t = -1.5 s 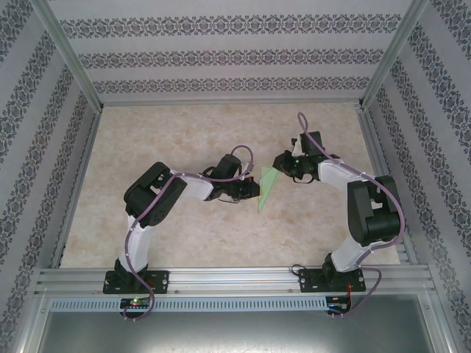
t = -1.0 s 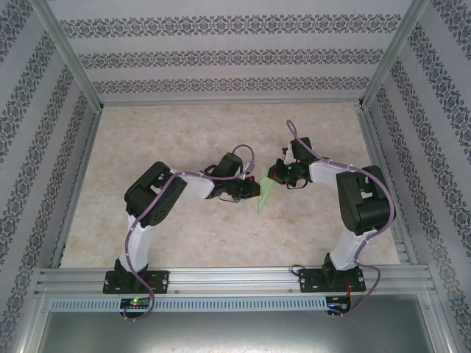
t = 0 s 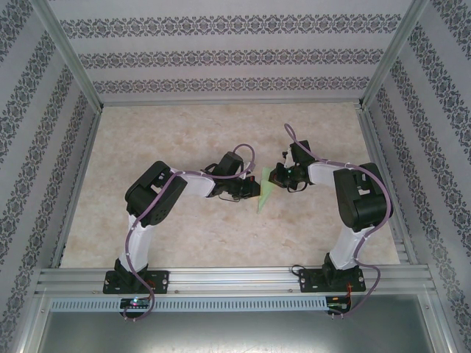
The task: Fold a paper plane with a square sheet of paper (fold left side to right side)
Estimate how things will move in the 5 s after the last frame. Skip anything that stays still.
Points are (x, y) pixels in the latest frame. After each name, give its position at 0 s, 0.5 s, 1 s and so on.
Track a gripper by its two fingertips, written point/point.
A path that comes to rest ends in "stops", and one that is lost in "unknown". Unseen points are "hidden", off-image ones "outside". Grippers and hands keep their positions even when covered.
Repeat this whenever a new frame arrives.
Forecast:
robot's left gripper: (261, 194)/(261, 194) (257, 189)/(262, 189) (266, 197)/(269, 197) (265, 203)/(268, 202) (265, 204)/(268, 204) stops

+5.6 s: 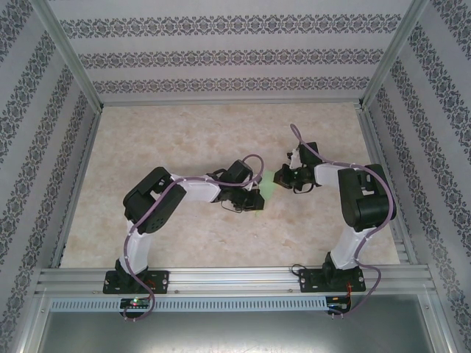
robot's left gripper: (262, 209)/(263, 209) (257, 214)/(258, 214) (252, 216)/(254, 216) (255, 214)/(259, 213) (254, 219)/(257, 219) (253, 220)/(256, 220) (252, 222)/(255, 221) (257, 206)/(259, 205) stops
robot's right gripper: (274, 181)/(274, 181) (270, 184)/(270, 184) (266, 184)/(266, 184) (266, 183)/(266, 183) (266, 182)/(266, 182) (266, 182)/(266, 183) (266, 183)/(266, 183) (265, 183)/(265, 183) (267, 175)/(267, 176) (260, 186)/(260, 186) (261, 187)/(261, 187)

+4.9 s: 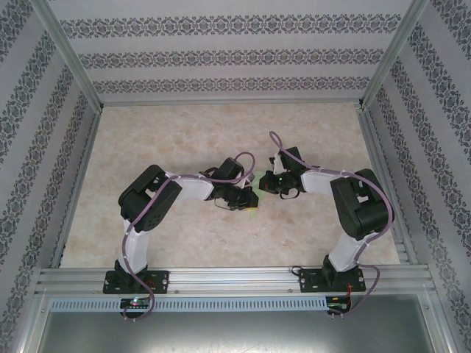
robot's left gripper: (256, 208)/(258, 207) (256, 208)/(258, 208) (256, 208)/(258, 208) (256, 208)/(258, 208) (257, 201)/(260, 200) (258, 198)/(260, 198) (257, 199)/(259, 199) (257, 199)/(259, 199) (257, 199)/(258, 199) (255, 201)/(257, 201) (246, 181)/(254, 180)
robot's right gripper: (260, 187)/(260, 187) (266, 185)/(266, 185) (272, 179)/(273, 179) (275, 176)/(275, 176) (270, 179)/(270, 179) (269, 179)/(270, 179) (271, 178)/(271, 178) (272, 176)/(272, 177) (274, 173)/(274, 173) (278, 169)/(278, 169) (280, 165)/(287, 168)

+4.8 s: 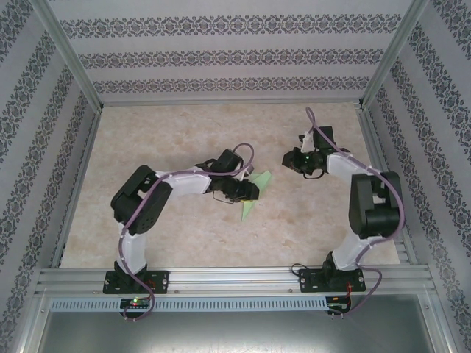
green folded paper: (255, 190) (253, 191) (253, 192) (245, 189) (239, 194) (237, 206) (236, 210) (236, 211) (237, 212) (239, 212) (243, 206)
robot's left gripper: (253, 199)/(258, 198) (214, 175)/(228, 172) (209, 180)/(223, 177) (208, 179)/(222, 177) (191, 172)/(208, 168) (190, 176)/(207, 173) (186, 177)/(205, 172) (157, 185)/(181, 177) (151, 187)/(175, 178) stops
robot's right gripper: (282, 163)/(285, 164) (253, 182)/(268, 184) (251, 192)/(261, 193) (257, 189)/(257, 189) (237, 196)/(238, 196) (252, 209)/(256, 209) (242, 211)/(254, 206) (232, 228)/(246, 218) (234, 227)/(245, 217) (240, 221)/(245, 216) (249, 207)/(249, 207)

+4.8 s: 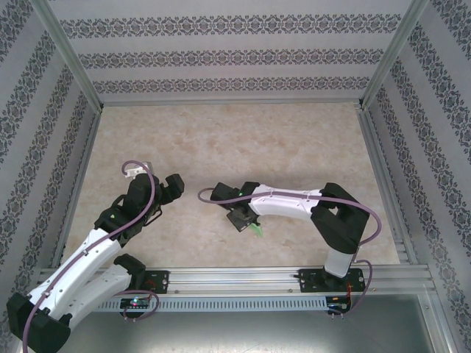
green folded paper: (241, 213) (246, 197) (252, 180) (256, 167) (250, 163) (245, 160) stops
robot's left gripper: (153, 188)/(177, 179) (157, 190)/(181, 181) (164, 191)/(188, 183) (167, 190)/(191, 183) (169, 188)/(193, 180) (170, 187)/(194, 180) (171, 186)/(195, 180) (164, 173)/(186, 163) (132, 172)/(159, 164) (122, 182)/(149, 178) (133, 172)/(159, 172)
robot's right gripper: (247, 217)/(247, 217) (256, 180)/(256, 180) (255, 174)/(258, 174) (254, 175)/(260, 174) (252, 169)/(254, 169) (244, 171)/(250, 170) (244, 170)/(252, 169) (255, 162)/(274, 160) (314, 165)/(341, 170) (313, 164)/(338, 167) (305, 161)/(329, 163)

